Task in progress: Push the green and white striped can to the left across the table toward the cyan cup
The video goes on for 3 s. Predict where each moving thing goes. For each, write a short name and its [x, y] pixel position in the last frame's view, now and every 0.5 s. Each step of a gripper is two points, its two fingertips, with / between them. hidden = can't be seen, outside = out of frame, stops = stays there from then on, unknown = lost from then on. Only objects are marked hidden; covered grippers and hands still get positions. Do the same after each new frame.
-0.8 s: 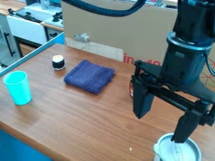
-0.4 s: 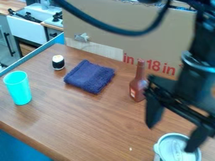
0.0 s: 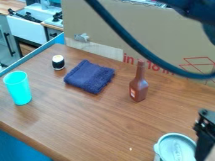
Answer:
green and white striped can: [177, 159] [177, 159] [163, 153] [129, 138] [103, 123] [84, 112] [76, 108]
black robot gripper: [199, 160]/[214, 160] outside outside [135, 160]/[168, 160] [117, 147]/[145, 154] [94, 135]/[120, 144] [82, 131]/[110, 138]

